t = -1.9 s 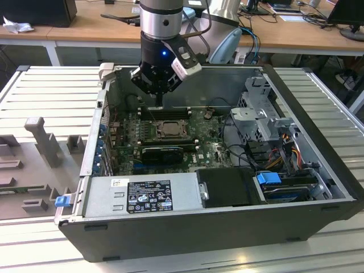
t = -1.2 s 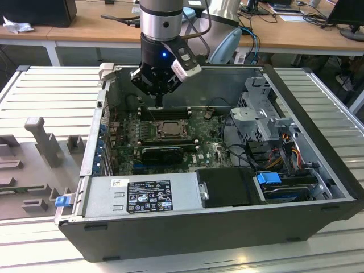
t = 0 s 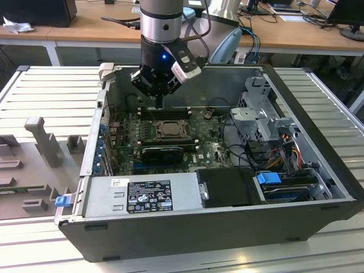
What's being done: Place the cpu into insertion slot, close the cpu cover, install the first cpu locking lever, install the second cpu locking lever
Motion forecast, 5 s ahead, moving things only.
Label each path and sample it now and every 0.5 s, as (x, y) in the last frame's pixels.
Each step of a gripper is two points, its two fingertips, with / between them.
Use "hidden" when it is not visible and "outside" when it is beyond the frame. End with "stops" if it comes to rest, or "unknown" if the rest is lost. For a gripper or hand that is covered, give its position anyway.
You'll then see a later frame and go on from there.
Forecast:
gripper: (159, 107)/(158, 107) (158, 108)/(158, 108) (158, 108)/(158, 108) (158, 109)/(158, 109) (156, 110)/(156, 110) (149, 111)/(149, 111) (146, 113)/(146, 113) (139, 112)/(139, 113) (139, 112)/(139, 112) (141, 109)/(141, 109) (149, 109)/(149, 109)

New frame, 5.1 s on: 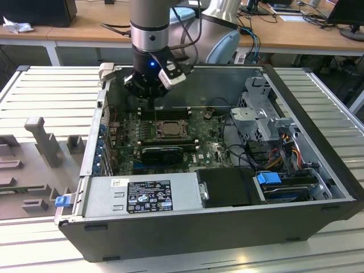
metal CPU locking lever: (155, 115) (168, 115) (168, 115) (168, 115) (168, 116) (168, 117) (169, 117) stops
gripper: (151, 109)/(151, 109) (163, 109)/(163, 109) (165, 108)/(164, 108) (167, 110)/(167, 110) (170, 111)/(170, 111) (172, 112)/(172, 112) (172, 114)/(172, 114) (174, 115)/(173, 115) (175, 116)/(175, 117) stops

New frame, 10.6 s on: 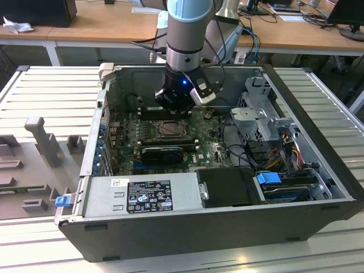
gripper: (177, 120)/(177, 120) (177, 113)/(177, 113) (178, 117)/(178, 117) (179, 123)/(178, 123) (179, 128)/(179, 128) (176, 130)/(175, 130) (165, 134)/(165, 134) (163, 137)/(163, 137) (161, 139)/(161, 139) (160, 139)/(160, 139) (158, 139)/(158, 139)

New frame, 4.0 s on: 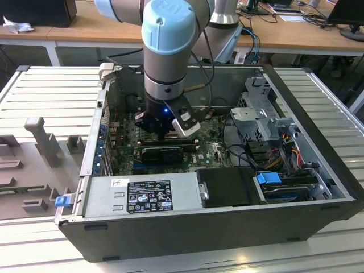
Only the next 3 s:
gripper: (161, 139)/(161, 139) (160, 139)/(160, 139) (158, 139)/(158, 139) (157, 139)/(156, 139) (156, 138)/(156, 138) (155, 137)/(154, 137) (154, 130)/(154, 130)

